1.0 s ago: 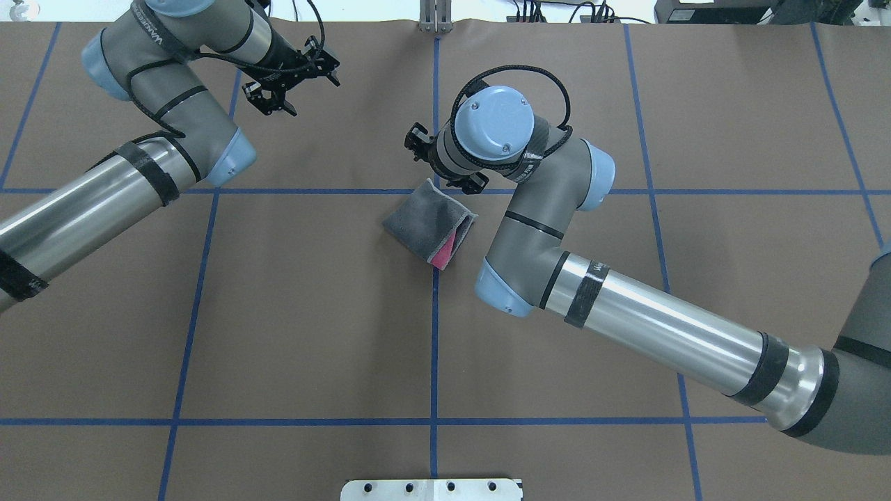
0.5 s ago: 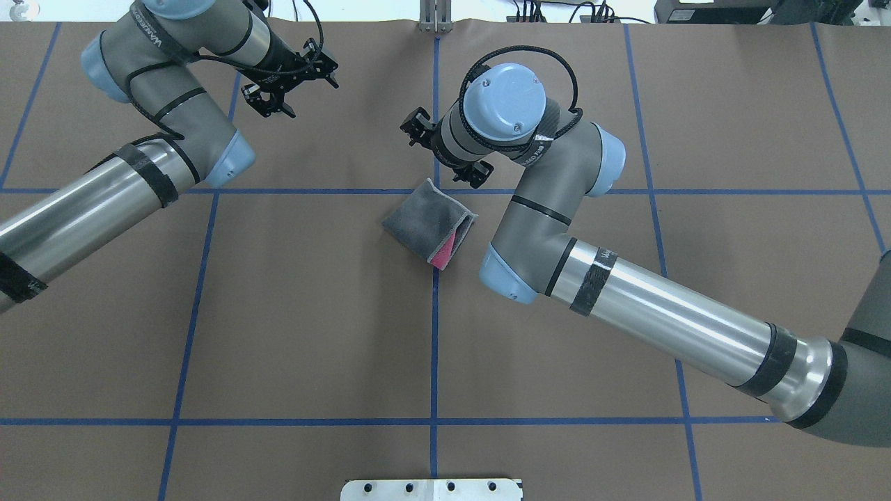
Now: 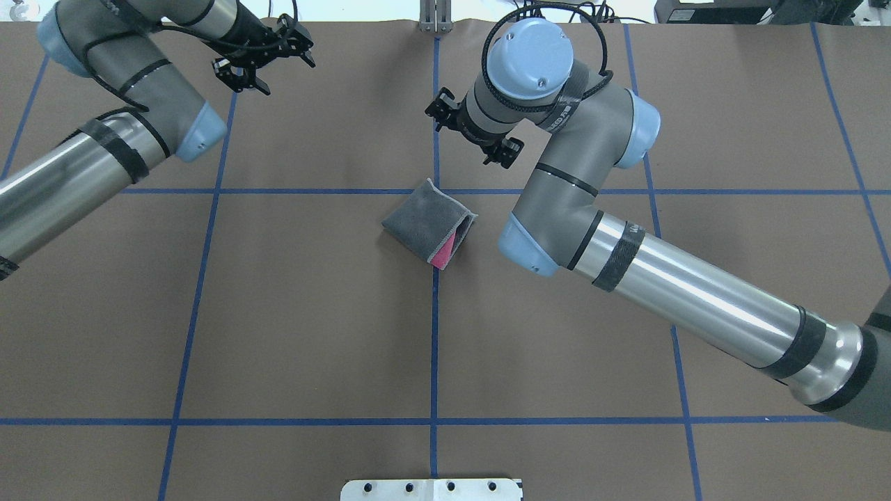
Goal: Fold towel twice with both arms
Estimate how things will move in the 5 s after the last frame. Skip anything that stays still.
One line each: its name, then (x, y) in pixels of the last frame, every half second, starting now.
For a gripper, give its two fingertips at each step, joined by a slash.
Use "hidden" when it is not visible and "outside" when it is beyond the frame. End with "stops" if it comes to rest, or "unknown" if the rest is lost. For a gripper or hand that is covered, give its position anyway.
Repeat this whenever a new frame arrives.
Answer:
robot's left gripper: (268, 90)/(309, 65) (156, 32)/(203, 19) outside/(49, 27) outside outside outside outside outside outside outside outside
robot's right gripper: (442, 129)/(485, 158) (577, 115)/(631, 125) (762, 111)/(821, 113) (866, 125)/outside outside outside outside outside outside outside outside

